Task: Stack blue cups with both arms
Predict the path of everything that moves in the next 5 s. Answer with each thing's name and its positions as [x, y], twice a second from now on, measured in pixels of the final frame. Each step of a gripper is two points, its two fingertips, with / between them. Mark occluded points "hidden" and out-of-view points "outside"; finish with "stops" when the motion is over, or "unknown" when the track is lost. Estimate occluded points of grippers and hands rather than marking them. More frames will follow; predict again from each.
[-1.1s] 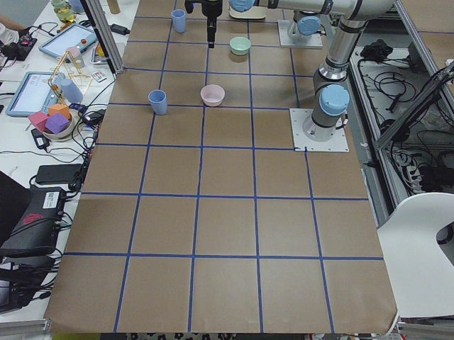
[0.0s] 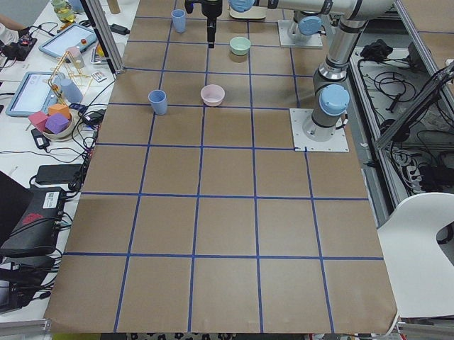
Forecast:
blue cup: [158, 102] [158, 102] [158, 102] [158, 102] [157, 101] [155, 100] [161, 85] [170, 70] [176, 67] [183, 64] [184, 63]
robot's left gripper: [211, 49]/[212, 35] [208, 48]/[209, 34] [189, 58]/[191, 44] [165, 79]/[171, 67] [156, 94]/[162, 84] [156, 98]/[159, 93] [160, 81]/[160, 81] [176, 59]/[176, 58] [181, 57]/[182, 56] [181, 55]/[182, 49] [189, 44]/[189, 31]
robot's right gripper: outside outside outside outside outside outside [179, 6]/outside [179, 10]/[180, 2] [178, 14]/[179, 5] [179, 17]/[180, 10] [182, 17]/[182, 16]

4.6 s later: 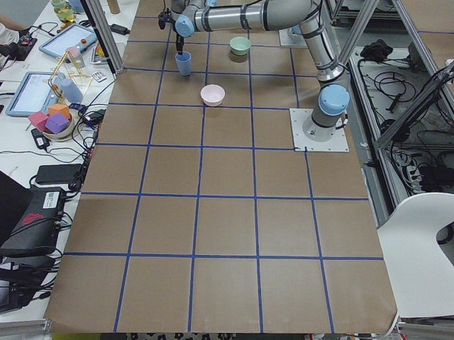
blue cup: hidden hidden [179, 18] [176, 19] [180, 32] [184, 44] [184, 48] [183, 52] stops
robot's left gripper: [181, 54]/[182, 47] [192, 43]/[192, 29] [213, 44]/[210, 31] [213, 50]/[214, 37] stops
robot's right gripper: [179, 17]/[180, 11] [182, 17]/[182, 16] [181, 11]/[181, 11] [179, 15]/[179, 15] [186, 32]/[186, 31] [189, 41]/[189, 40] [188, 43]/[188, 43] [186, 45]/[186, 45] [181, 45]/[186, 38] [182, 27]/[187, 17] [197, 3]/outside

